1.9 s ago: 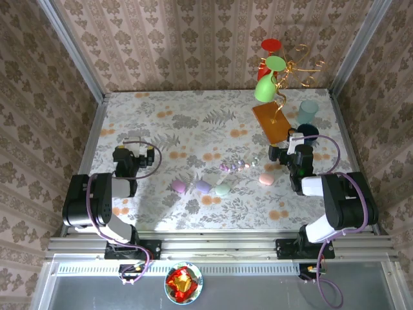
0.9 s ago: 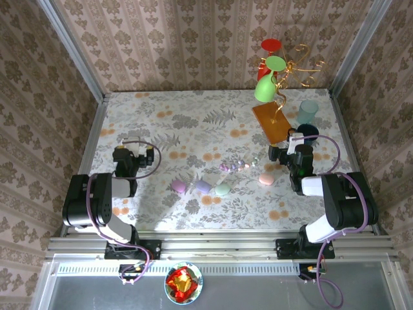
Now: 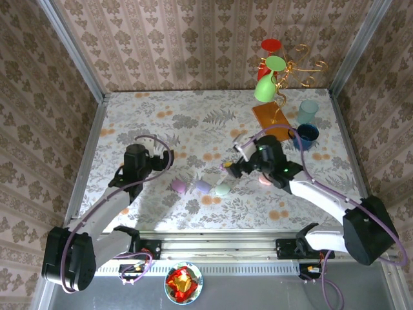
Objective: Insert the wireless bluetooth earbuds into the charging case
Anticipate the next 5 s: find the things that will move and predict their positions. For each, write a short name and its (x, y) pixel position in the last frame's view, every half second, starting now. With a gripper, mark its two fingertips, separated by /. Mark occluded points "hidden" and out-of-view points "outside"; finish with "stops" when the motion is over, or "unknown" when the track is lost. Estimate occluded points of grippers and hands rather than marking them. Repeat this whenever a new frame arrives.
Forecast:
lavender charging case: (203, 187) (203, 187) (203, 187) (203, 187) (211, 166) (214, 154) (211, 153) stops
robot's left gripper: (146, 148)/(169, 150) (147, 152)/(169, 152) (148, 153)/(170, 153) (148, 152)/(170, 153) (160, 129)/(181, 140) (196, 135)/(201, 156) (205, 143)/(205, 163) (209, 151)/(208, 164) (209, 152)/(208, 165) stops
robot's right gripper: (226, 163)/(241, 144) (203, 196)/(212, 179) (202, 191)/(207, 181) (203, 191)/(207, 184) (209, 169)/(212, 162) (216, 163)/(217, 155) (211, 157)/(211, 149) (211, 163)/(211, 154) stops

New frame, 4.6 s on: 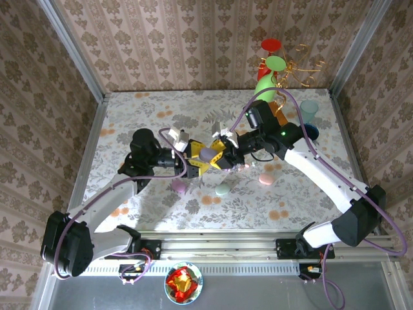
lavender charging case: (208, 154) (209, 154) (209, 154) (210, 154) (210, 153) (209, 152) (208, 153) (207, 149) (202, 139) (192, 130) (189, 130)
robot's left gripper: (209, 152)/(208, 166) (209, 154)/(208, 165) (209, 155)/(208, 164) (208, 154)/(208, 162) (208, 153)/(208, 160) (208, 153)/(208, 160) (207, 155)/(207, 162) (207, 151)/(207, 159) (204, 143)/(206, 150) (192, 135)/(195, 140) (188, 133)/(191, 139)
robot's right gripper: (210, 162)/(210, 153) (210, 163)/(210, 154) (211, 164)/(211, 156) (211, 163)/(211, 153) (211, 163)/(211, 148) (212, 159)/(213, 142) (214, 151)/(216, 134) (215, 147)/(220, 131) (228, 141)/(239, 129) (250, 138)/(260, 142) (231, 157)/(240, 160)

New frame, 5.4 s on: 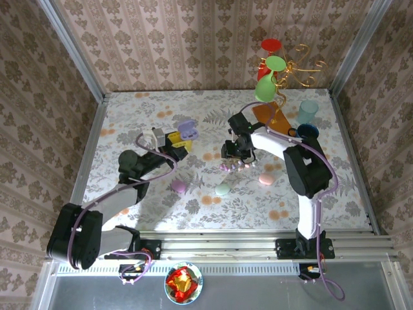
lavender charging case: (188, 130) (188, 132) (188, 132) (189, 133) (188, 133) (189, 134) (190, 135) (191, 136) (196, 135) (200, 135) (204, 135)
lavender earbud: (241, 163) (241, 165) hidden (242, 177) stops
peach earbud: (239, 169) (239, 169) (237, 174) (236, 179) stops
robot's left gripper: (187, 135)/(191, 140) (187, 136)/(190, 142) (187, 136)/(191, 142) (188, 137)/(191, 142) (187, 137)/(190, 143) (188, 139)/(192, 144) (189, 139)/(192, 145) (189, 139)/(193, 145) (194, 140)/(199, 145) (199, 137)/(205, 142) (203, 138)/(208, 144)
robot's right gripper: (225, 156)/(234, 157) (227, 161)/(235, 161) (226, 169)/(234, 169) (224, 172)/(233, 173) (226, 164)/(233, 164) (225, 168)/(232, 168) (227, 170)/(231, 170) (229, 172)/(232, 172) (242, 155)/(245, 156) (245, 145)/(247, 146) (223, 132)/(225, 132)

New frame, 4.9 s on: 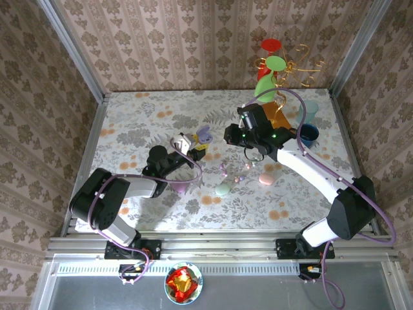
lavender charging case: (204, 135) (206, 134) (206, 133) (205, 133) (201, 134) (199, 136) (199, 137) (199, 137) (200, 138) (201, 144) (205, 152)
lavender earbud: hidden hidden hidden (205, 138) (200, 139) (198, 140) (198, 141) (198, 141) (198, 142) (200, 148) (203, 156)
lavender earbud: (241, 178) (241, 178) (241, 178) (241, 178) (241, 178) (241, 178) (241, 178) (241, 178) (241, 178) hidden (220, 160)
robot's left gripper: (202, 138)/(207, 143) (205, 137)/(210, 142) (206, 136)/(210, 141) (206, 135)/(210, 140) (199, 138)/(203, 144) (198, 139)/(203, 145) (198, 140)/(202, 146) (198, 141)/(202, 146) (198, 141)/(202, 146) (198, 148)/(203, 153) (204, 156)/(207, 162)
robot's right gripper: (227, 134)/(229, 134) (209, 132)/(211, 132) (205, 134)/(208, 134) (206, 135)/(216, 136) (243, 154)/(252, 158) (242, 170)/(248, 174) (241, 173)/(245, 177) (241, 176)/(244, 178) (241, 175)/(244, 177) (231, 165)/(235, 165) (221, 152)/(225, 150)

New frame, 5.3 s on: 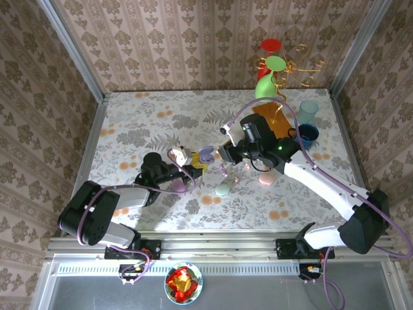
lavender charging case: (206, 155) (206, 155) (207, 155) (207, 155) (207, 154) (206, 154) (206, 154) (205, 154) (205, 153) (204, 147) (203, 140)
robot's left gripper: (204, 158)/(207, 164) (204, 158)/(207, 164) (204, 158)/(207, 164) (205, 158)/(207, 164) (205, 157)/(207, 164) (205, 158)/(208, 164) (205, 156)/(208, 162) (204, 156)/(207, 162) (203, 154)/(206, 160) (201, 147)/(205, 153) (201, 140)/(205, 146)
robot's right gripper: (219, 150)/(222, 148) (214, 157)/(217, 154) (215, 157)/(217, 155) (214, 158)/(217, 155) (213, 159)/(217, 155) (212, 160)/(217, 155) (210, 145)/(221, 139) (207, 141)/(220, 137) (212, 148)/(225, 144) (211, 141)/(220, 145) (204, 138)/(207, 146)

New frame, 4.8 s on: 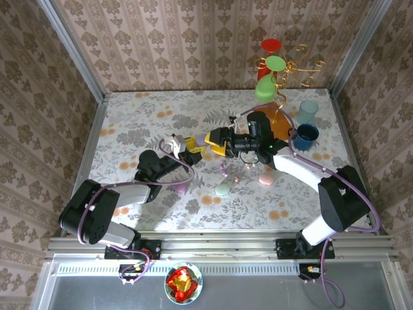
lavender charging case: (203, 140) (203, 139) (210, 140) (217, 142) (223, 145) stops
mint green charging case: (222, 189) (222, 189) (222, 189) (222, 189) (222, 189) (222, 189) (222, 189) (223, 187) (224, 180) (224, 168) (223, 162)
robot's left gripper: (201, 141)/(205, 146) (200, 140)/(204, 145) (195, 136)/(207, 152) (194, 144)/(207, 165) (206, 160)/(216, 181) (216, 173)/(223, 192) (218, 178)/(223, 193) (221, 182)/(224, 193) (223, 181)/(225, 188) (222, 161)/(225, 169) (223, 157)/(226, 165)
robot's right gripper: (205, 140)/(211, 148) (206, 138)/(207, 142) (218, 138)/(219, 141) (225, 143)/(228, 146) (225, 141)/(231, 146) (231, 134)/(240, 140) (241, 136)/(251, 142) (244, 136)/(253, 142) (245, 138)/(255, 144) (236, 151)/(243, 159) (226, 158)/(229, 162)

